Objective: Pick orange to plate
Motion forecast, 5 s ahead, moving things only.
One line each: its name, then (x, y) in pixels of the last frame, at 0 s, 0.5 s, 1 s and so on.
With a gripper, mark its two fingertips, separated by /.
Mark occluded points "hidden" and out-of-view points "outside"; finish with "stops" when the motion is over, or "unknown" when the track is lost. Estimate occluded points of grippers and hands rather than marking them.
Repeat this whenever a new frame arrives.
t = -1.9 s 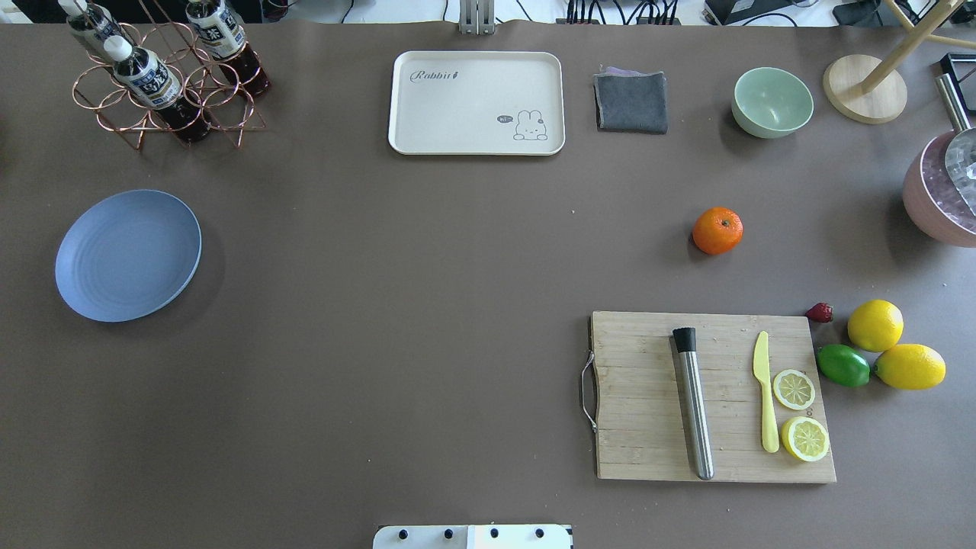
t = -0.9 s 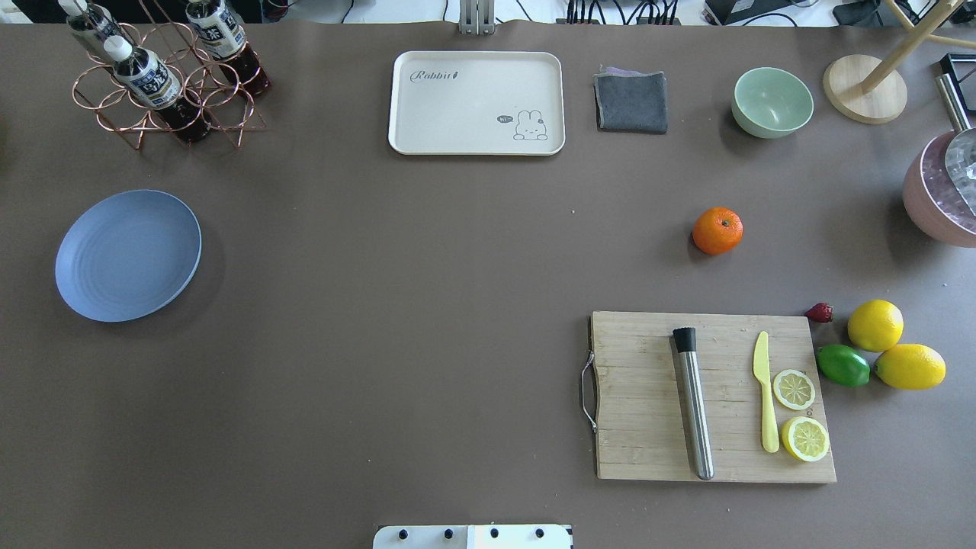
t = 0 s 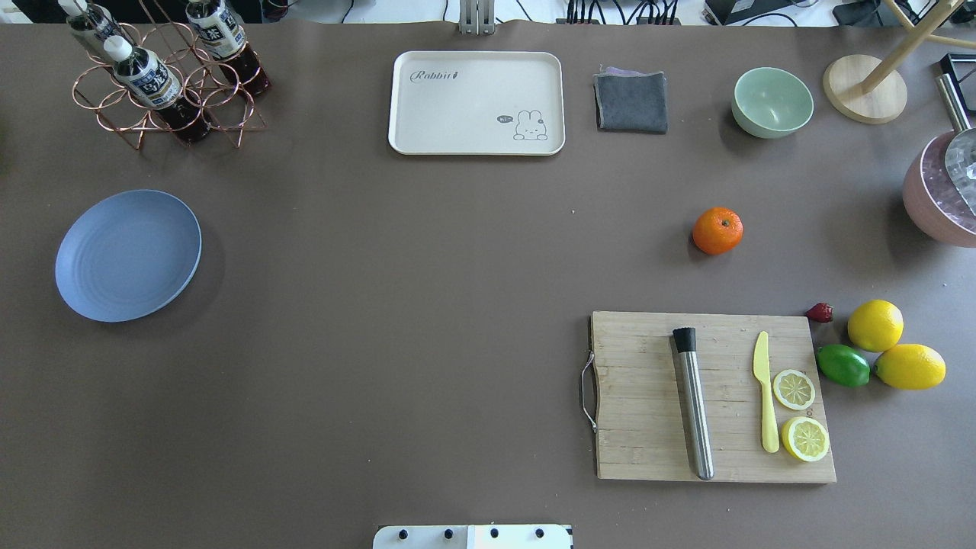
robot's left gripper: outside outside outside outside outside outside outside outside/(46, 217) (39, 231)/(85, 238) (47, 238)/(88, 244) (71, 243)/(79, 244)
robot's right gripper: outside outside outside outside outside outside outside outside (974, 144)/outside (952, 138)/outside (945, 132)/outside

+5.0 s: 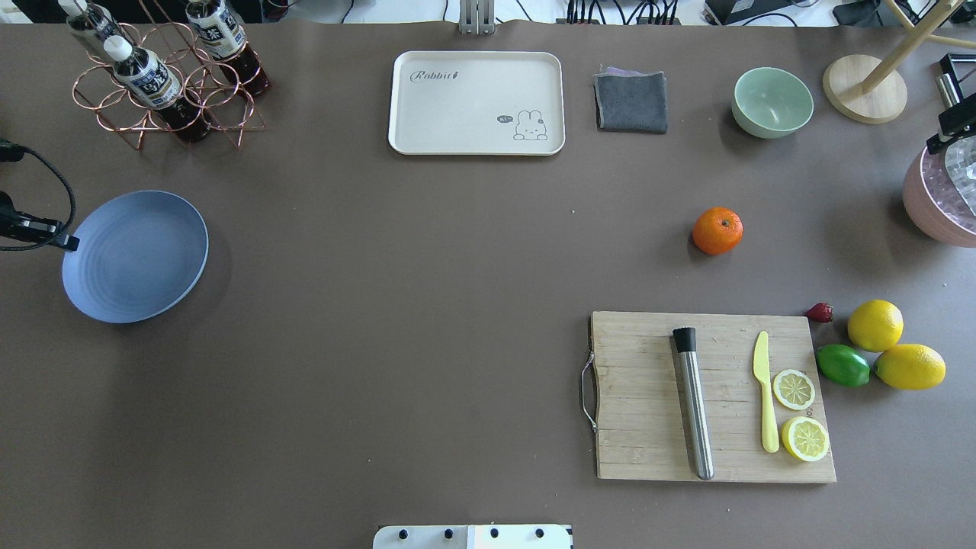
blue plate: (136, 256) (155, 235) (204, 188) (275, 173) (384, 186) (445, 233) (465, 261) (474, 266) stops
robot's left gripper: (72, 243)/(78, 244) (96, 220)/(97, 220) (134, 188)/(135, 188) (212, 173)/(213, 173) (310, 194)/(312, 193) (375, 248)/(376, 247) (415, 294)/(416, 293) (411, 278)/(412, 278) (394, 276)/(424, 270) (379, 272)/(432, 261) (377, 270)/(430, 259)
robot's right gripper: (945, 132)/outside (938, 126)/outside (901, 111)/(965, 116) (805, 113)/(868, 119) (732, 134)/(790, 141) (706, 157)/(761, 163) (698, 164)/(752, 170) (702, 168)/(756, 175) (701, 179)/(756, 186) (694, 206)/(748, 210) (695, 216)/(746, 218)

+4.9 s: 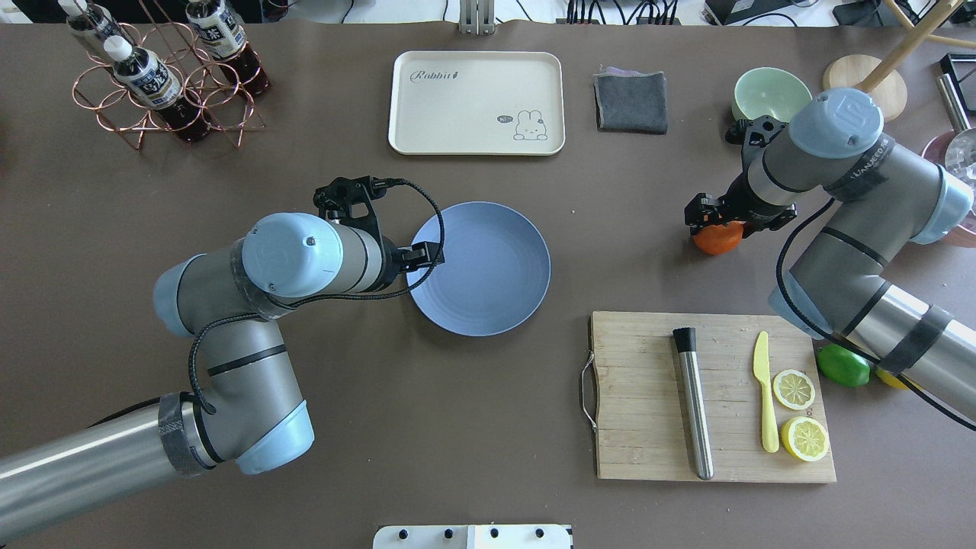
orange: (717, 230) (674, 217) (630, 209) (572, 236) (513, 262) (479, 275) (480, 267) (477, 261) stops
robot's left gripper: (377, 270)/(431, 259) (364, 253)/(418, 245) (282, 188)/(339, 197) (190, 168)/(249, 186) (141, 172)/(202, 188) (133, 175)/(194, 190) (134, 178)/(195, 192) (135, 178)/(196, 192) (86, 185)/(149, 199) outside outside
robot's right gripper: (695, 216)/(748, 219) (683, 207)/(726, 209) (596, 195)/(642, 197) (500, 241)/(548, 243) (464, 268)/(509, 267) (455, 267)/(499, 266) (461, 254)/(505, 253) (436, 242)/(493, 244) (504, 194)/(572, 200) (742, 176)/(815, 171) outside

